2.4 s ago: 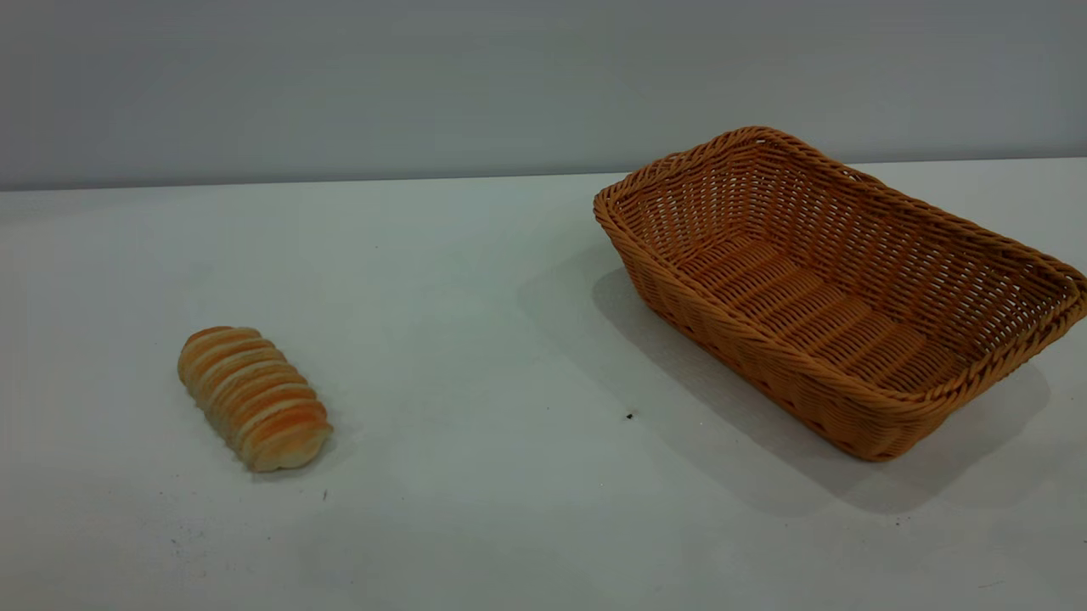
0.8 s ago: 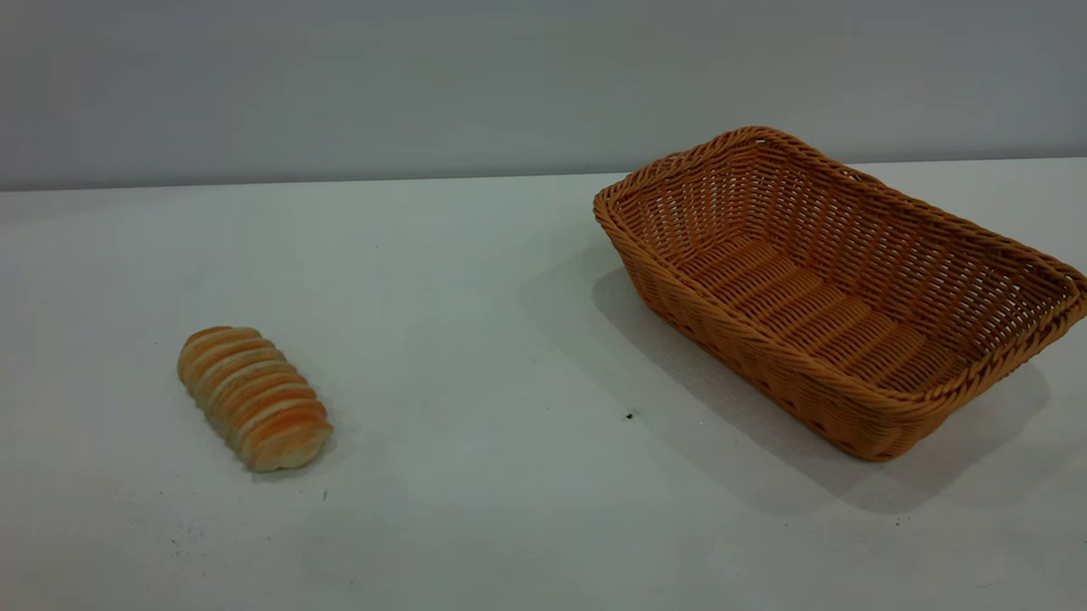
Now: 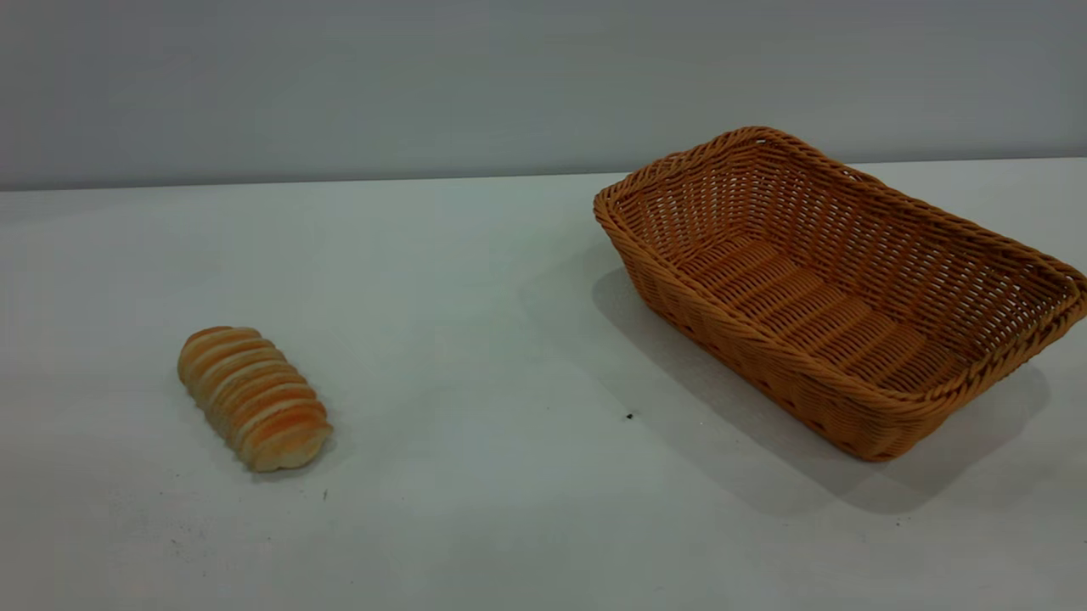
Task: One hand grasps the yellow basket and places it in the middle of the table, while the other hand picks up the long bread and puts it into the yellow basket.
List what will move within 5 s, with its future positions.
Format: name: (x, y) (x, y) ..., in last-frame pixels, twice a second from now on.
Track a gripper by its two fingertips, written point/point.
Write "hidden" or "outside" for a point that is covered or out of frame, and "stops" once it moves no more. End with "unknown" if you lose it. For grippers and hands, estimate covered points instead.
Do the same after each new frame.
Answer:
yellow-brown wicker basket: (839, 292) (839, 292) (839, 292) (839, 292) (839, 292) (839, 292) (790, 298) (729, 302) (604, 302) (573, 331) (579, 353)
right gripper: outside outside outside (982, 304)/(1072, 339) (953, 343)/(1034, 377) (928, 378)/(999, 410) (935, 385)/(993, 392) (923, 357)/(975, 343) (804, 336)/(859, 320) (747, 328)/(823, 325) (749, 249)/(835, 252)

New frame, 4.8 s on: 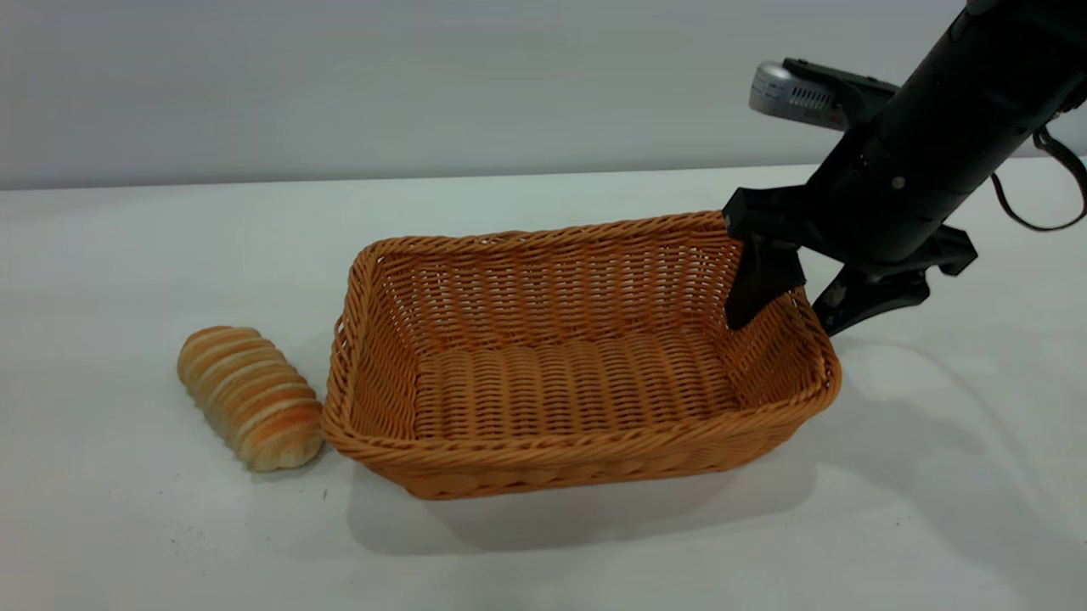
long ridged bread: (253, 397) (253, 397) (253, 397) (253, 397) (253, 397) (253, 397) (256, 396) (313, 330) (388, 244) (462, 158) (514, 230)
left gripper: outside outside outside (168, 339)/(95, 377) (212, 333)/(150, 372) (241, 336)/(181, 377) (275, 362)/(219, 398) (338, 300)/(292, 332) (410, 208)/(373, 238) (481, 116)/(455, 143) (535, 177)/(504, 196)
right gripper: (732, 328)/(824, 334) (767, 165)/(846, 163) (762, 85)/(840, 80) (747, 25)/(826, 19) (739, 15)/(817, 7) (735, 13)/(813, 4) (734, 12)/(812, 3) (733, 10)/(811, 2) (732, 9)/(810, 1) (730, 7)/(809, 0) outside

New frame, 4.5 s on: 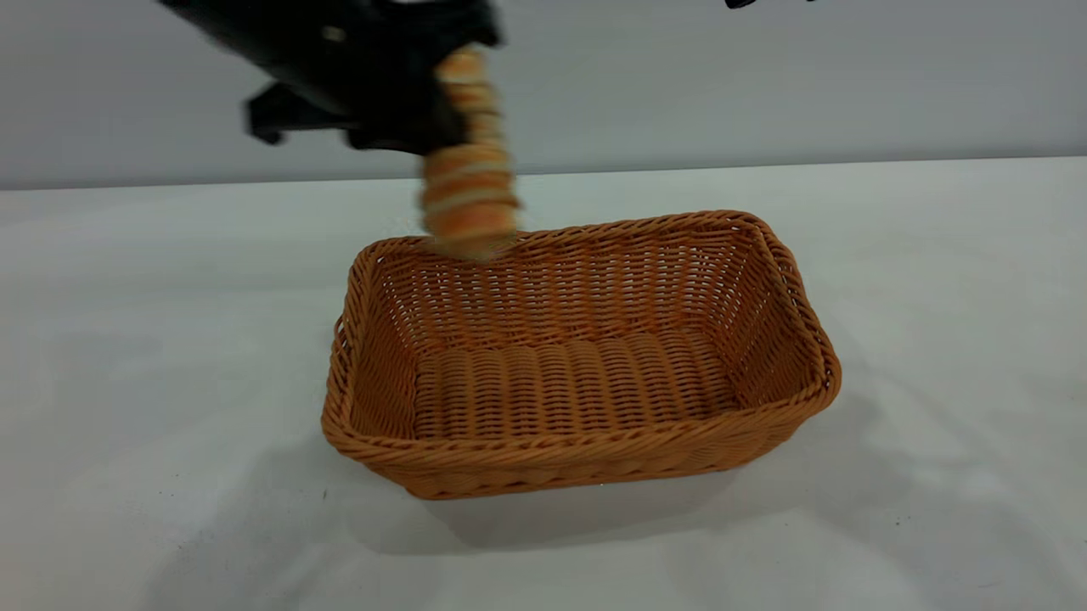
long ridged bread: (465, 154) (516, 233) (567, 312) stops
left gripper: (484, 112)/(459, 139) (538, 180)/(506, 199) (591, 248)/(554, 258) outside outside outside outside outside outside outside outside

